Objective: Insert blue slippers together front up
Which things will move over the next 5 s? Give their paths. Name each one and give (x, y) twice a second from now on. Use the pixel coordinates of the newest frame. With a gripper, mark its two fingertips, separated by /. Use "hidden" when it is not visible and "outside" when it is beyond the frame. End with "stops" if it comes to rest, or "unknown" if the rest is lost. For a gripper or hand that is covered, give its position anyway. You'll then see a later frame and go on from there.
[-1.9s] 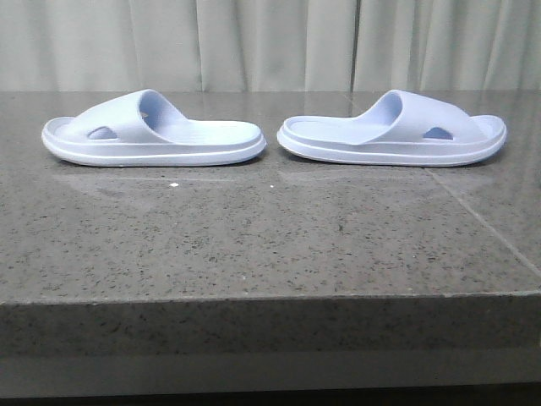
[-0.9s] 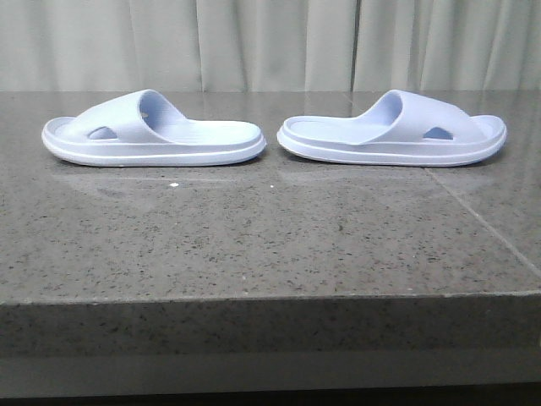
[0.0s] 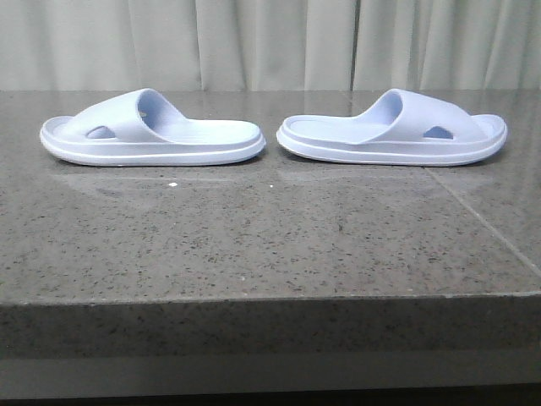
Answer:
left gripper: outside outside outside outside outside outside outside (26, 102)/(0, 127) (56, 118)/(28, 142) (80, 119)/(53, 142) (85, 126)/(70, 144)

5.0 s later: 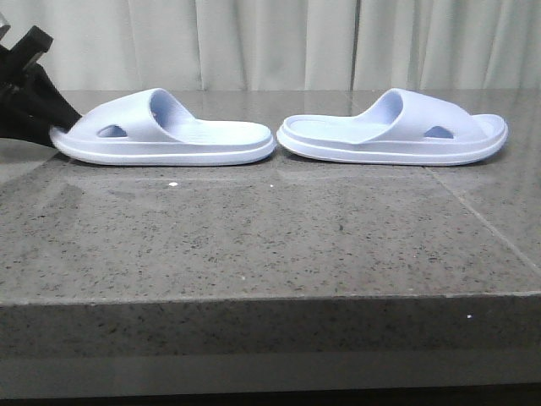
pale blue slipper: (161, 136) (160, 135) (133, 120) (133, 114) (132, 115) (132, 116) (132, 116) (132, 116) (133, 110) (134, 96) (137, 101)
pale blue slipper: (396, 135) (398, 134) (400, 134) (400, 134) (400, 134) (400, 134) (395, 134) (389, 133) (380, 131) (374, 102) (369, 75)
left gripper: (85, 126)/(70, 144) (81, 119)/(68, 131) (53, 91)/(41, 106) (52, 86)/(41, 101) (52, 85)/(41, 101) (52, 85)/(41, 101) (52, 85)/(41, 101) (52, 85)/(41, 101) (53, 82)/(43, 97) (53, 79)/(44, 93) (57, 79)/(48, 93)
right gripper: outside outside outside outside (529, 90)/(539, 117) (485, 109)/(539, 132) (472, 111)/(515, 135) (460, 113)/(491, 137) (453, 110)/(473, 126) (450, 77)/(465, 92) (450, 62)/(462, 78)

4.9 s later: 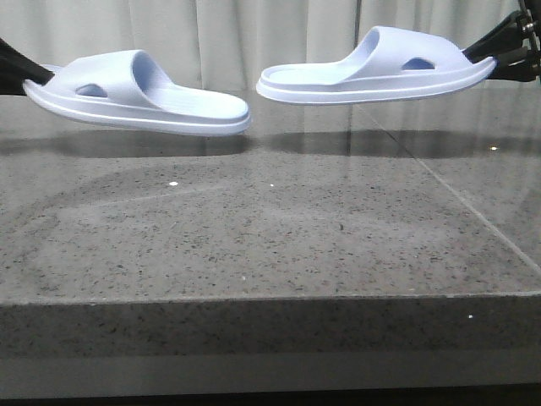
pale blue slipper: (134, 99) (147, 107) (159, 112) (177, 111) (198, 115) (205, 116) (214, 119) (228, 124) (217, 126) (206, 129) (201, 134)
pale blue slipper: (380, 72) (330, 86) (282, 97) (270, 96) (260, 98) (260, 100) (269, 99) (287, 97) (280, 101) (273, 104) (268, 101)
left gripper: (54, 79)/(45, 93) (68, 79)/(59, 93) (81, 78)/(72, 91) (101, 74)/(93, 87) (126, 75)/(118, 87) (136, 77)/(127, 88) (143, 83)/(134, 95) (149, 92)/(136, 109) (128, 87)/(106, 121) (108, 82)/(76, 132) (68, 63)/(40, 106)
right gripper: (462, 58)/(474, 74) (409, 76)/(421, 91) (360, 92)/(372, 105) (343, 92)/(355, 105) (328, 93)/(340, 106) (327, 93)/(339, 105) (334, 86)/(343, 107) (354, 74)/(356, 113) (359, 77)/(369, 117) (365, 80)/(383, 122) (407, 70)/(426, 97)

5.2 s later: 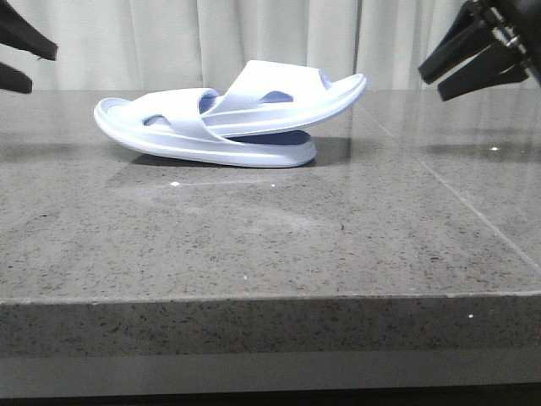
left gripper: (55, 52)/(30, 86) (15, 10)/(4, 16) outside outside outside outside outside outside outside outside outside
right gripper: (423, 74)/(442, 91) (457, 0)/(472, 9) outside outside outside outside outside outside outside outside outside

